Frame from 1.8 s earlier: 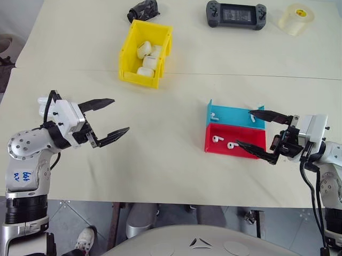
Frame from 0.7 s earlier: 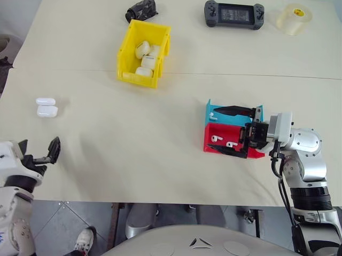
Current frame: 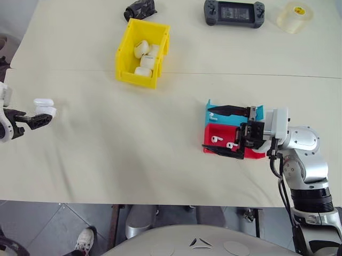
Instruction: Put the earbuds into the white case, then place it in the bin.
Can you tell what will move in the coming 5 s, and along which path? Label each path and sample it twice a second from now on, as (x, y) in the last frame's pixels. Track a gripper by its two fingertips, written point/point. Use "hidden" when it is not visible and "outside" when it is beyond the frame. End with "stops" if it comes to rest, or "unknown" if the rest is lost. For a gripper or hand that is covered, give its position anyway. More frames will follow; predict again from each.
white earbud charging case: (45, 108) (45, 109) (43, 110) (43, 112) (43, 112) (46, 110) (48, 109) (64, 101) (115, 118) (168, 145) (181, 144)
left gripper: (38, 117)/(52, 117) (49, 113)/(62, 112) (53, 113)/(64, 113) (51, 116)/(62, 118) (50, 119)/(59, 121) (51, 117)/(61, 119) (54, 114)/(61, 116) (67, 103)/(78, 110) (114, 114)/(127, 130) (167, 134)/(176, 159) (184, 130)/(188, 161)
right gripper: (207, 110)/(201, 145) (205, 109)/(199, 145) (204, 108)/(197, 143) (204, 109)/(196, 143) (204, 110)/(196, 144) (204, 110)/(196, 145) (203, 110)/(196, 145) (206, 112)/(199, 147) (232, 118)/(221, 150) (271, 128)/(255, 157) (284, 136)/(268, 165)

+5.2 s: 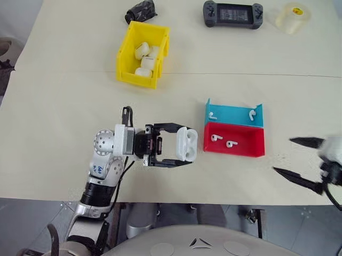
white earbud charging case: (186, 144) (185, 140) (186, 138) (188, 138) (188, 137) (188, 137) (183, 134) (180, 130) (180, 122) stops
white earbud: (231, 144) (233, 145) (234, 145) (234, 145) (234, 145) (234, 146) (221, 119) (207, 86) (195, 100) (191, 107) (188, 110)
left gripper: (191, 129)/(193, 162) (190, 125)/(192, 158) (190, 123)/(192, 157) (191, 123)/(194, 157) (191, 122)/(194, 156) (191, 122)/(194, 156) (185, 120)/(189, 154) (180, 117)/(186, 150) (181, 112)/(188, 144) stops
right gripper: (289, 139)/(273, 167) (261, 140)/(248, 161) (238, 140)/(230, 155) (235, 140)/(231, 153) (233, 141)/(230, 152) (232, 143)/(231, 149) (220, 113)/(215, 122) (208, 77)/(198, 89) (195, 91)/(187, 102) (191, 98)/(184, 109) (190, 98)/(180, 115)

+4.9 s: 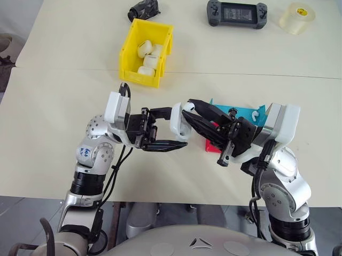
white earbud charging case: (181, 122) (180, 121) (172, 129) (174, 132) (176, 133) (176, 133) (175, 132) (175, 131) (175, 130) (175, 129) (177, 121)
white earbud: (188, 108) (187, 115) (178, 123) (179, 126) (181, 127) (181, 126) (179, 125) (179, 124) (178, 123) (179, 122) (182, 115)
white earbud: hidden (215, 116) (214, 116) (214, 116) (218, 116) (216, 118) (214, 117) (214, 115) (214, 115) (216, 109) (227, 80)
left gripper: (181, 111)/(188, 143) (180, 111)/(186, 145) (172, 118)/(181, 149) (174, 122)/(183, 151) (176, 123)/(186, 152) (176, 123)/(186, 151) (175, 122)/(185, 150) (175, 121)/(184, 149) (175, 120)/(184, 148) (175, 119)/(185, 147) (177, 112)/(187, 140)
right gripper: (189, 100)/(182, 111) (191, 93)/(173, 133) (271, 117)/(248, 146) (262, 98)/(245, 126) (235, 95)/(222, 117) (222, 100)/(214, 120) (215, 105)/(211, 121) (212, 109)/(211, 119) (211, 111)/(211, 118) (214, 105)/(212, 112) (226, 73)/(221, 83)

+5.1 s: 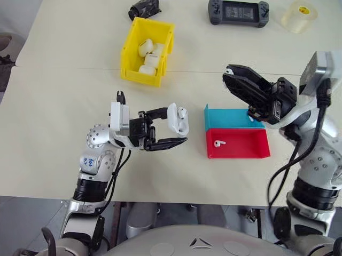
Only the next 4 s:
white earbud charging case: (178, 119) (182, 105) (182, 99) (181, 94) (160, 121) (169, 132) (162, 107) (153, 75) (143, 43)
white earbud: (182, 113) (186, 99) (186, 93) (186, 88) (164, 116) hidden hidden hidden hidden
white earbud: (229, 73) (201, 84) (191, 95) (188, 102) (165, 127) hidden hidden hidden hidden
left gripper: (177, 110)/(188, 139) (180, 99)/(192, 124) (180, 95)/(192, 119) (180, 91)/(191, 116) (161, 113)/(163, 135) (169, 123)/(170, 144) (160, 100)/(166, 118) (148, 71)/(160, 85) (137, 42)/(154, 52)
right gripper: (228, 65)/(223, 76) (200, 77)/(194, 86) (193, 87)/(187, 101) (192, 93)/(184, 113) (224, 117)/(215, 133) (176, 120)/(175, 123) (193, 115)/(187, 125) (220, 108)/(208, 126) (248, 101)/(228, 127)

